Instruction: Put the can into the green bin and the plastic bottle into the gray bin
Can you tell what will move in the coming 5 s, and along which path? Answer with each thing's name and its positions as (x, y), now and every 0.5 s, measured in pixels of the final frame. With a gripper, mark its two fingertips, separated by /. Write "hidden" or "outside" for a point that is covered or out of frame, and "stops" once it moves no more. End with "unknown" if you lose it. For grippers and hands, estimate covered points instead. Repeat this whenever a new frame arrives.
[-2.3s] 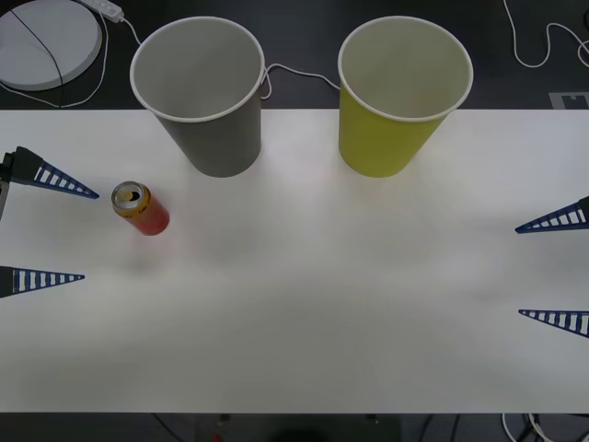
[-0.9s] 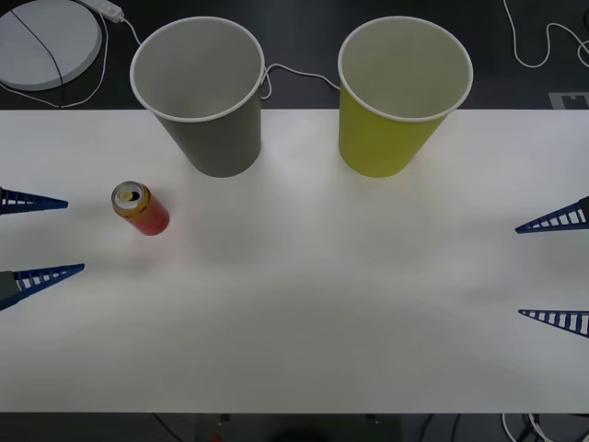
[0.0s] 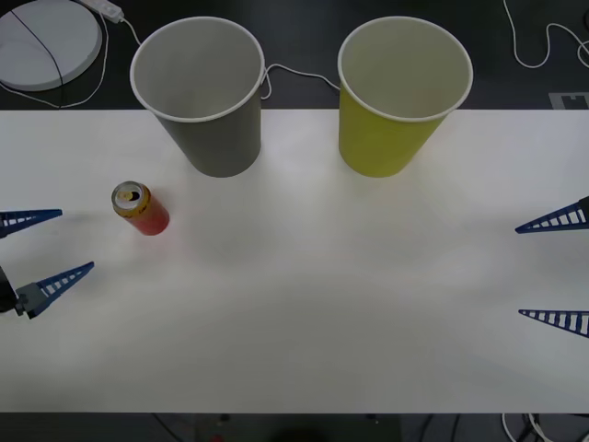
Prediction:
red and gold soda can: (141, 209) (141, 209) (141, 209) (141, 209) (141, 209) (141, 209) (141, 209) (147, 208) (137, 209) (117, 203) (94, 186)
robot's left gripper: (93, 265)/(64, 216) (100, 261)/(69, 217) (116, 256)/(84, 217) (136, 247)/(103, 210) (153, 237)/(119, 202) (168, 228)/(134, 194) (178, 220)/(147, 188) (168, 209)/(160, 200) (160, 212)/(153, 203) (140, 209)/(134, 200) (117, 196)/(112, 186)

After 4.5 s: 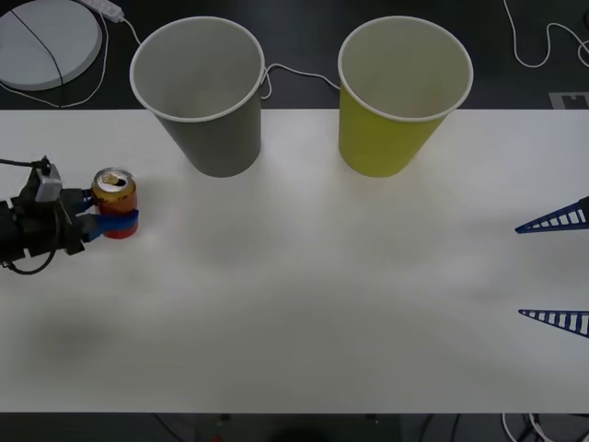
red and gold soda can: (115, 203) (92, 185) (72, 173) (86, 158) (112, 136) (203, 77) (294, 18) (389, 3) (437, 12) (425, 19) (403, 71)
robot's left gripper: (138, 209)/(133, 199) (115, 195)/(110, 184) (95, 187)/(92, 175) (108, 175)/(105, 161) (129, 158)/(126, 144) (182, 106)/(177, 92) (291, 43)/(284, 30) (400, 7)/outside (457, 16)/(444, 5) (440, 23)/(429, 11) (446, 31)/outside

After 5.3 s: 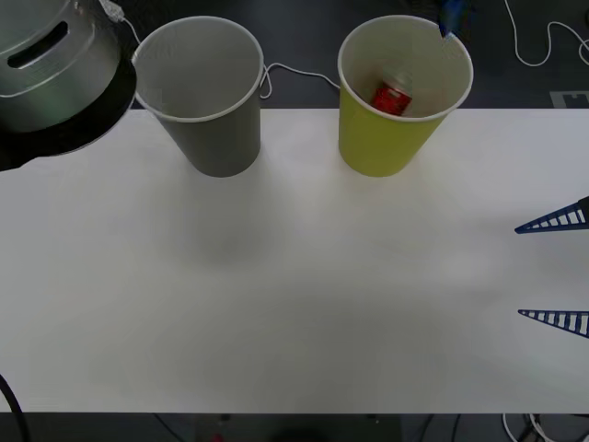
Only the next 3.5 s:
red and gold soda can: (388, 105) (383, 119) stops
robot's left gripper: (448, 31)/outside (378, 1)/outside (271, 21)/outside (188, 85)/(178, 23) (126, 158)/(129, 89) (95, 233)/(109, 157) (91, 264)/(106, 189) (104, 278)/(117, 205)

